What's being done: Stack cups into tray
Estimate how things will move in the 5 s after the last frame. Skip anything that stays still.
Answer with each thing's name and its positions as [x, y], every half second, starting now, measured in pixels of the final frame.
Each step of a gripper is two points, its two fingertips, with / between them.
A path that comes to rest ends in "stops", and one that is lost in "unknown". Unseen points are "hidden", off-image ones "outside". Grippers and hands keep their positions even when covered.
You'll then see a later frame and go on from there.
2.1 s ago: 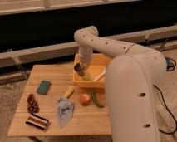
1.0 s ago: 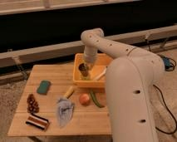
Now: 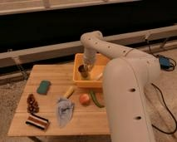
small metal cup: [83, 71] [84, 72] [87, 74] [85, 74] stops
robot's right gripper: [85, 71]/[89, 71] [80, 71]/[94, 71] [80, 72]/[96, 72] [79, 71]/[96, 71] [79, 75]/[97, 74] [86, 85]/[105, 84] [93, 88]/[113, 89] [99, 89]/[119, 91] [98, 89]/[118, 91] [105, 90]/[125, 93] [109, 91]/[128, 96]

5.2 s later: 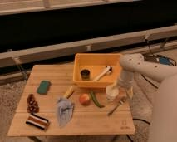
white paper cup: [112, 93] [113, 92] [115, 92] [116, 90] [113, 80] [108, 72] [100, 68] [94, 66] [90, 66] [88, 66] [87, 67]
robot's right gripper: [110, 91]/[128, 96] [112, 94]/[127, 98] [118, 96]/[122, 97] [120, 92]/[121, 93] [119, 85]/[120, 85] [112, 74]/[113, 75] [104, 70]/[105, 70] [98, 69]/[99, 69] [94, 67]/[95, 67] [91, 67]/[92, 67] [89, 68]/[92, 69]

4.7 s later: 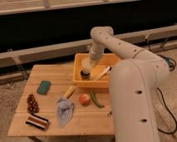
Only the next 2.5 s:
white paper cup: [87, 66] [86, 68] [85, 70] stops
robot's right gripper: [91, 67]/[92, 67] [87, 70]/[94, 70] [83, 70]/[99, 71] [83, 70]/[99, 71] [83, 70]/[99, 71] [82, 69]/[99, 69]

